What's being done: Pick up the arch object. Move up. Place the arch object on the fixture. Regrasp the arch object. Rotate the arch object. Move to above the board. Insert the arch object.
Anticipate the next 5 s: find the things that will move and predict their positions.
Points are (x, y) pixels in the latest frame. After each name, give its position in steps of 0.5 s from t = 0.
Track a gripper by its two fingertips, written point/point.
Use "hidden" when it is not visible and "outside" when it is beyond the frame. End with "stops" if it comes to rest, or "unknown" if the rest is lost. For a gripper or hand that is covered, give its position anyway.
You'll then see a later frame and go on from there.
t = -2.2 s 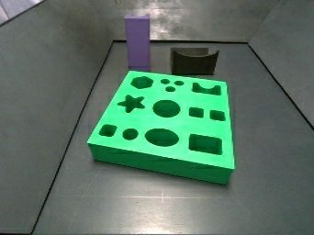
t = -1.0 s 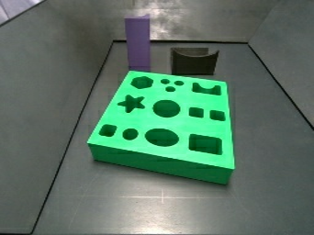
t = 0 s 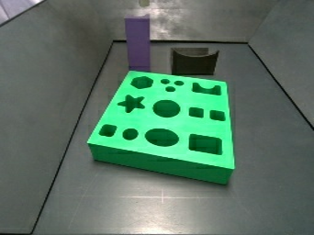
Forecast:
purple arch block: (138, 44) (138, 44) (138, 44) (138, 44) (138, 44) (138, 41) (134, 30) (130, 17) (128, 6) (128, 2) (132, 5)
gripper: (145, 5)/outside (150, 4)/outside (154, 3)/outside (155, 2)/(121, 1) (154, 14)/(121, 14) (154, 32)/(122, 31) (143, 20)/(128, 20) outside outside outside outside

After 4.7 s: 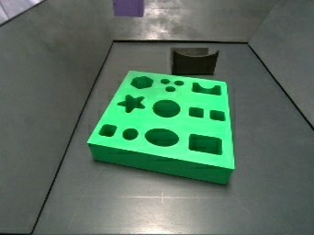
purple arch block: (129, 2) (134, 6) (147, 11) (159, 14) (170, 20) (181, 28) (197, 26) (210, 22) (214, 29) (215, 41) (220, 48)
gripper: outside outside outside outside outside outside outside outside outside (229, 20)/(207, 20) (233, 34)/(211, 34)

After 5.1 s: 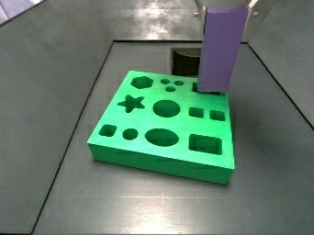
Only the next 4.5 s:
purple arch block: (221, 49) (219, 51) (218, 53) (218, 53) (219, 53) (219, 53) (218, 53) (217, 56) (216, 66) (216, 75)
gripper: (233, 34)/(211, 35) (231, 38)/(210, 38) (230, 39)/(209, 38) (231, 40)/(210, 38) (233, 39)/(213, 38) (232, 39)/(212, 37) (232, 39)/(212, 37) (229, 40)/(209, 38) (227, 55)/(208, 53) (228, 64)/(209, 62)

